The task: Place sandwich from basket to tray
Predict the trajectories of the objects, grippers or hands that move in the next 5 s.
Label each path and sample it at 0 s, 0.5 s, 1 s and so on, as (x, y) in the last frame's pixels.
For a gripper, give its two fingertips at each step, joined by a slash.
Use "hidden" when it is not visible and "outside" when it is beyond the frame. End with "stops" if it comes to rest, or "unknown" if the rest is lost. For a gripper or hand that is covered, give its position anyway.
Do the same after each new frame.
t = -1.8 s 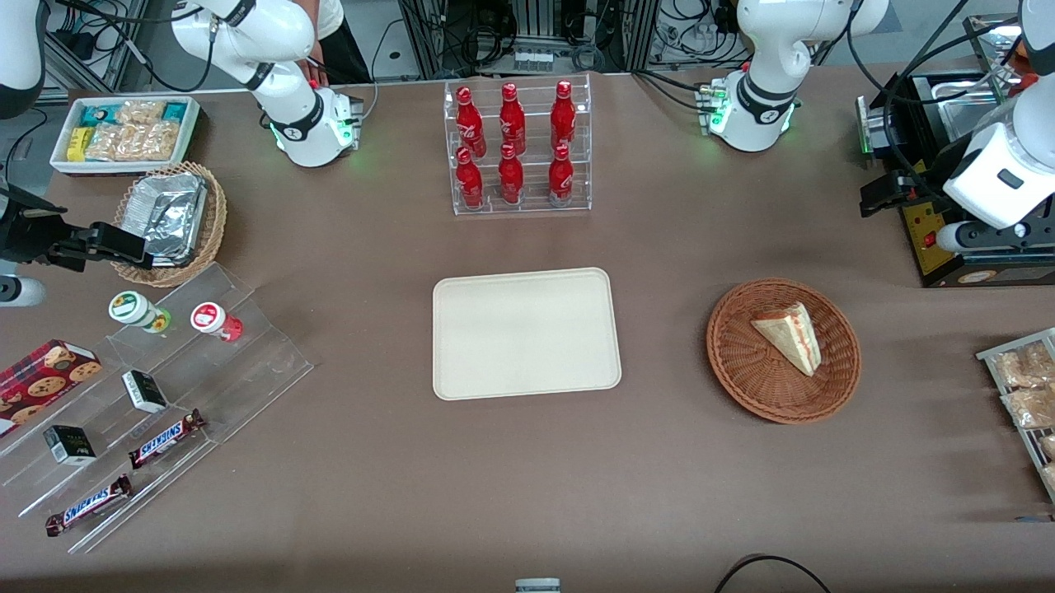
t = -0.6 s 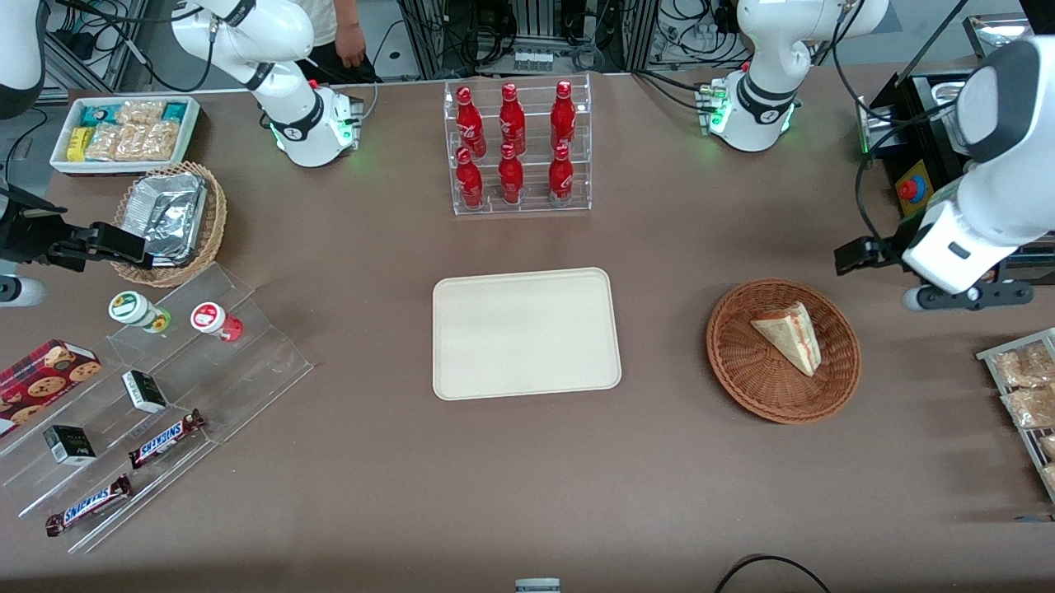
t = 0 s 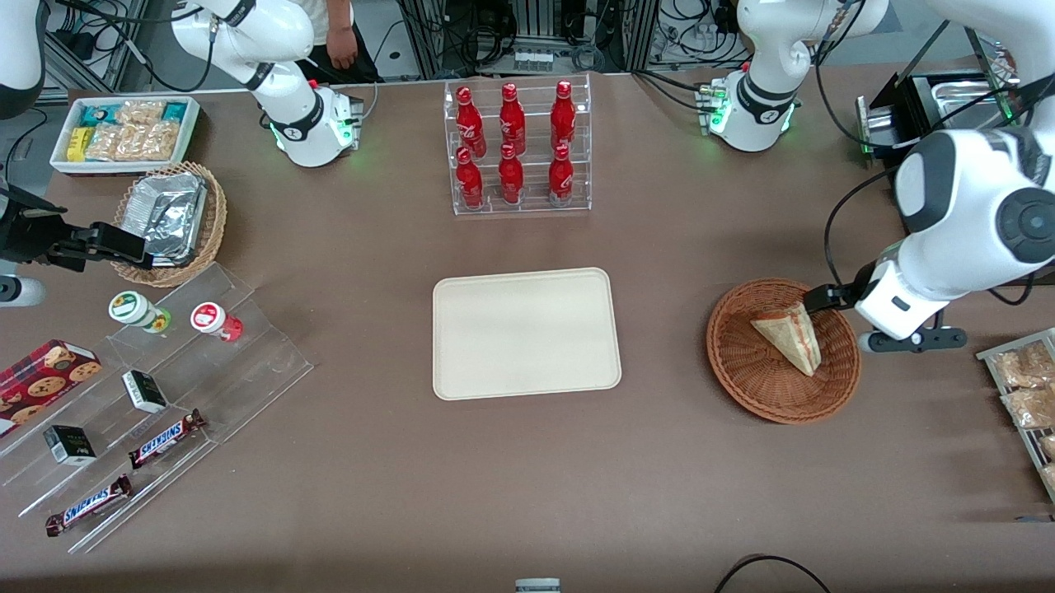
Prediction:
triangular sandwich: (791, 336) (791, 336) (791, 336) (791, 336) (791, 336) (791, 336) (791, 336) (791, 336) (785, 335) (733, 334) (650, 334)
gripper: (810, 309)/(864, 305) (803, 316)/(853, 311) (799, 322)/(843, 307) (799, 334)/(834, 307) (793, 336)/(824, 308) (784, 340)/(815, 312) (779, 338)/(809, 310) (784, 330)/(796, 318) (792, 322)/(800, 315) (726, 319)/(733, 316) (645, 312)/(652, 310)

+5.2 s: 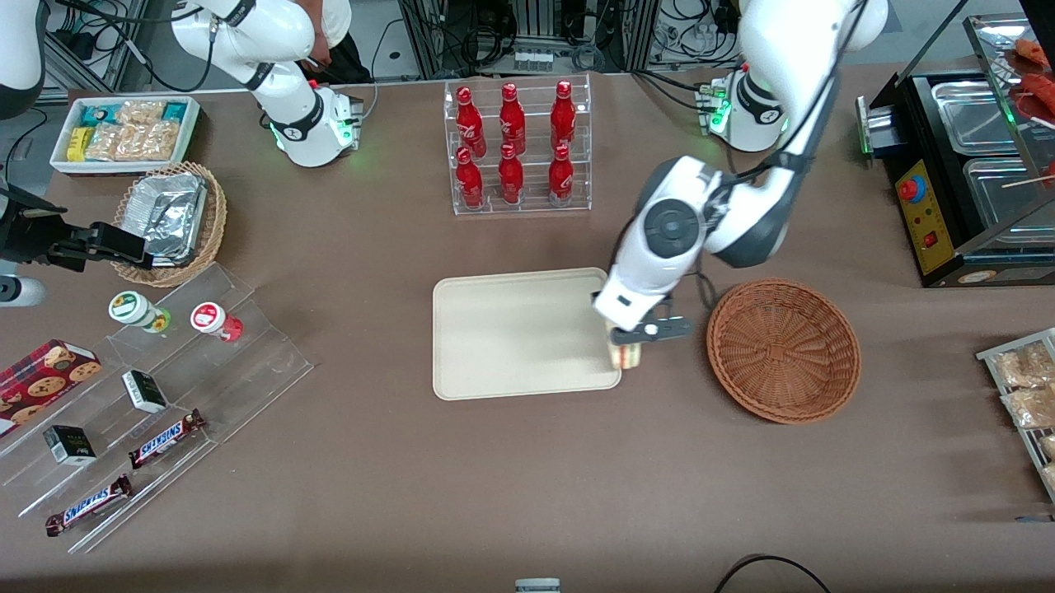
triangular sandwich: (623, 334) (571, 334) (545, 337) (534, 336) (527, 334) stops
gripper: (618, 311)/(626, 310) (569, 312)/(576, 311) (546, 322)/(553, 321) (532, 320)/(539, 319) (524, 317)/(531, 316) (521, 319)/(533, 317) (504, 322)/(545, 314) (511, 323)/(558, 312) (552, 319)/(604, 311) (664, 323)/(722, 322) (766, 309)/(826, 311)

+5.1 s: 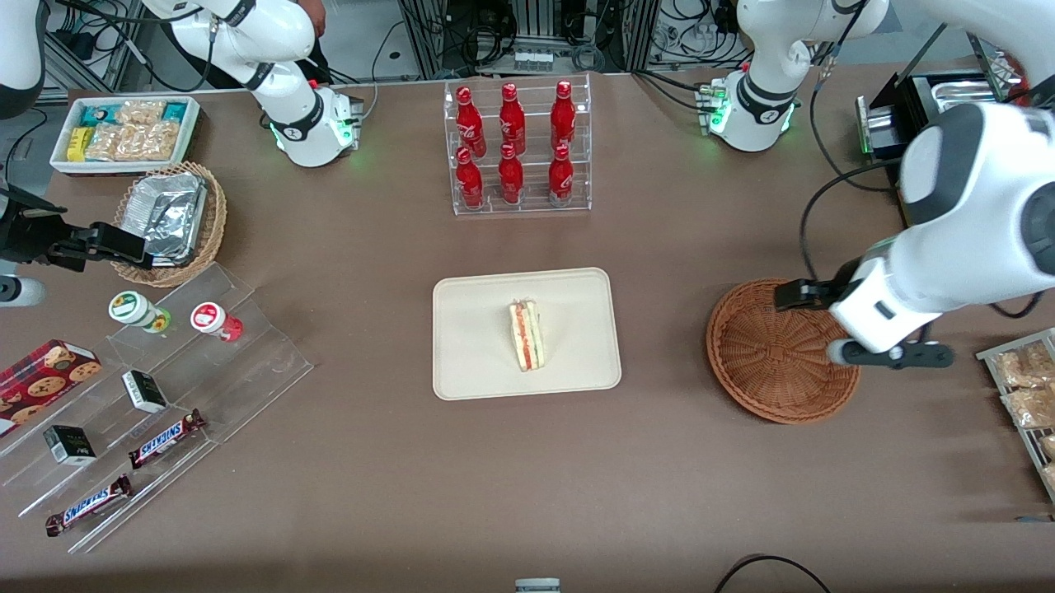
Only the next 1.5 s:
gripper: (780, 305)/(840, 307) (806, 267)/(867, 270) (838, 234)/(900, 238) (860, 211)/(923, 214)

